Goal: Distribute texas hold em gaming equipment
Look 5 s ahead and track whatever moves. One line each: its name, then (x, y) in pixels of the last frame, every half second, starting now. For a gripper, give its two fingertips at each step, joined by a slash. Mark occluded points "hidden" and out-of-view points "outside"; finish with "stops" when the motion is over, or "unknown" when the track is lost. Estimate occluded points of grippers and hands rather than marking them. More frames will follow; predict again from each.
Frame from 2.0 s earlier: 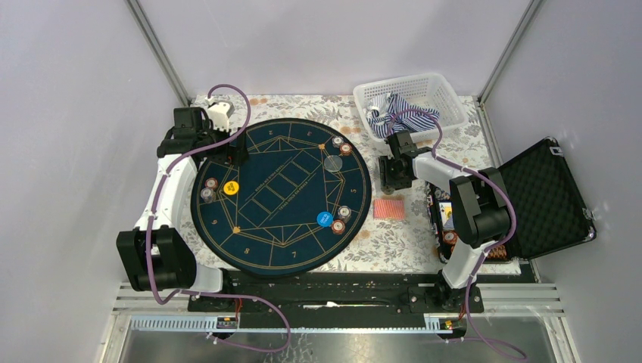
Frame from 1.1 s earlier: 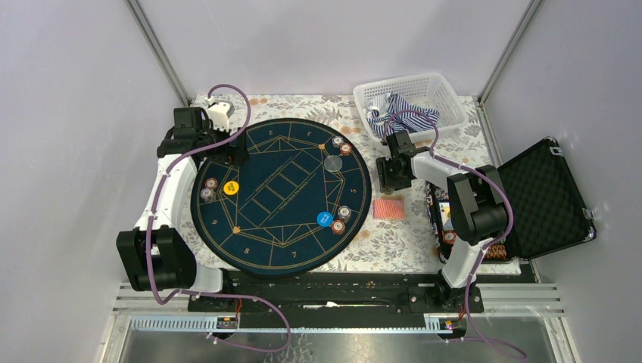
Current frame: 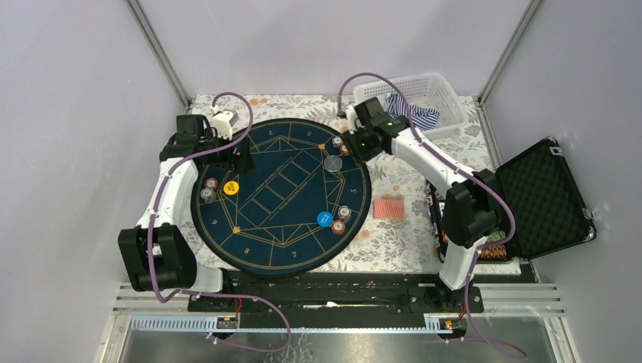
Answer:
left gripper: (234, 171)/(250, 169) (212, 168)/(230, 165) (213, 168)/(232, 165) (215, 168)/(234, 164) (216, 167)/(235, 163) stops
right gripper: (354, 160)/(365, 156) (304, 184)/(313, 191) (296, 196)/(306, 203) (295, 200)/(306, 207) (295, 200)/(307, 207) (297, 192)/(310, 197) (298, 193)/(310, 199) (299, 194)/(310, 199) (299, 194)/(310, 199) (299, 193)/(310, 198) (304, 189)/(315, 193)

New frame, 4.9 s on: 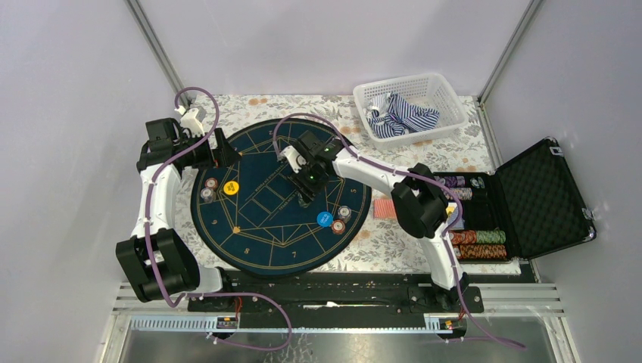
green poker chip stack: (304, 195) hidden hidden hidden hidden (349, 159) hidden hidden hidden hidden hidden
right gripper: (299, 193)/(310, 198) (338, 167)/(349, 165) (344, 164)/(355, 162) (343, 163)/(355, 161) (341, 163)/(355, 160) (336, 161)/(356, 158) (309, 176)/(324, 183) (297, 191)/(311, 199) (297, 196)/(309, 203) (303, 200)/(314, 205) (309, 204)/(320, 209)

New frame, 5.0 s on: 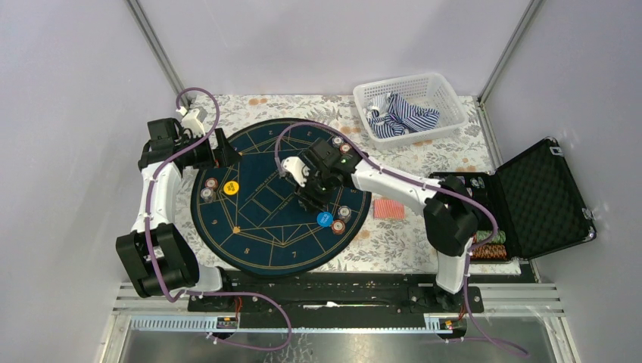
left gripper: (221, 165)/(240, 159) (221, 165)/(240, 159) (221, 166)/(240, 160) (221, 166)/(240, 160) (221, 166)/(240, 160) (221, 167)/(240, 161) (222, 170)/(239, 165) (255, 181)/(270, 183) (288, 198)/(299, 204) (297, 202)/(307, 209) (298, 202)/(308, 208)
right gripper: (310, 205)/(321, 210) (319, 232)/(331, 235) (320, 233)/(333, 236) (321, 234)/(333, 237) (321, 234)/(333, 237) (319, 229)/(335, 233) (318, 199)/(333, 205) (361, 173)/(373, 179) (379, 170)/(391, 177) stops

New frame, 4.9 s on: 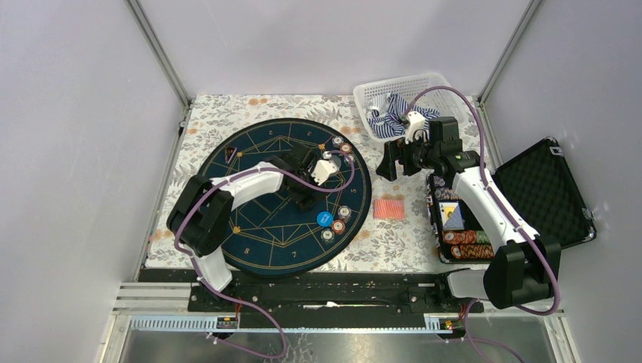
left gripper: (298, 202)/(308, 208) (298, 202)/(308, 208) (299, 203)/(308, 208) (265, 193)/(275, 196) (230, 184)/(242, 184) (208, 171)/(220, 171) (207, 169)/(220, 169) (206, 169)/(222, 168) (203, 163)/(221, 161) (213, 156)/(232, 155) (247, 173)/(265, 169)
right gripper: (379, 172)/(392, 180) (379, 172)/(392, 180) (378, 172)/(392, 180) (378, 174)/(392, 181) (377, 175)/(392, 182) (376, 177)/(392, 184) (375, 179)/(391, 185) (375, 180)/(391, 185) (375, 181)/(393, 187) (381, 187)/(399, 195) (386, 201)/(404, 212)

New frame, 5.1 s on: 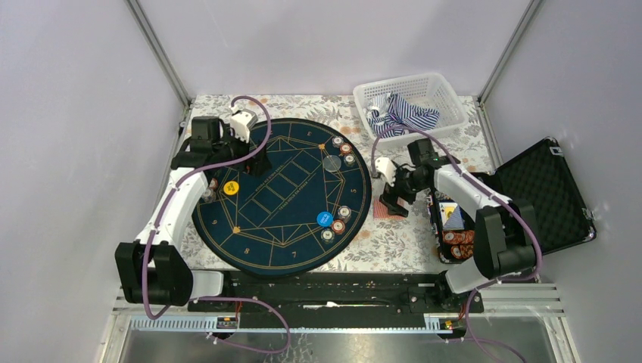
red-backed card deck: (388, 209) (388, 209) (380, 201) (365, 187) (341, 182) (335, 186) (329, 187) (324, 183) (313, 171) stops
left gripper: (250, 174)/(268, 169) (250, 174)/(268, 169) (260, 175)/(279, 170) (278, 177)/(301, 171) (323, 182)/(326, 174) (328, 187)/(331, 179) (325, 188)/(327, 180) (326, 188)/(329, 183) (315, 179)/(318, 175) stops
right gripper: (385, 204)/(403, 215) (383, 210)/(401, 219) (375, 206)/(394, 213) (364, 192)/(383, 200) (345, 187)/(364, 195) (336, 187)/(354, 195) (328, 188)/(346, 195) (334, 178)/(349, 185) (343, 166)/(359, 173) (337, 166)/(348, 171) (335, 163)/(342, 168)

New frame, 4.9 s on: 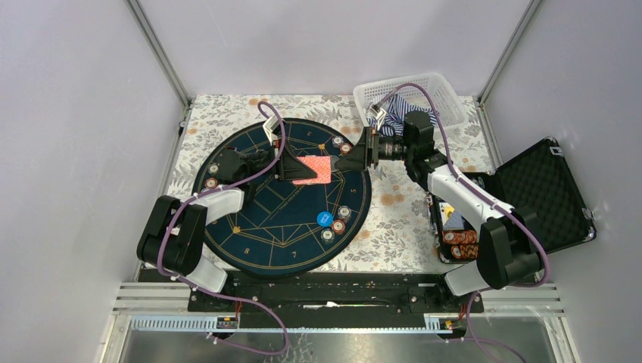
right gripper: (335, 163)/(342, 168) (336, 163)/(341, 168) (336, 162)/(340, 167) (336, 160)/(339, 165) (340, 155)/(343, 160) (335, 160)/(339, 165) (330, 164)/(334, 170) (329, 163)/(333, 169) (328, 162)/(331, 169) (325, 162)/(327, 170) (329, 176)/(338, 184)

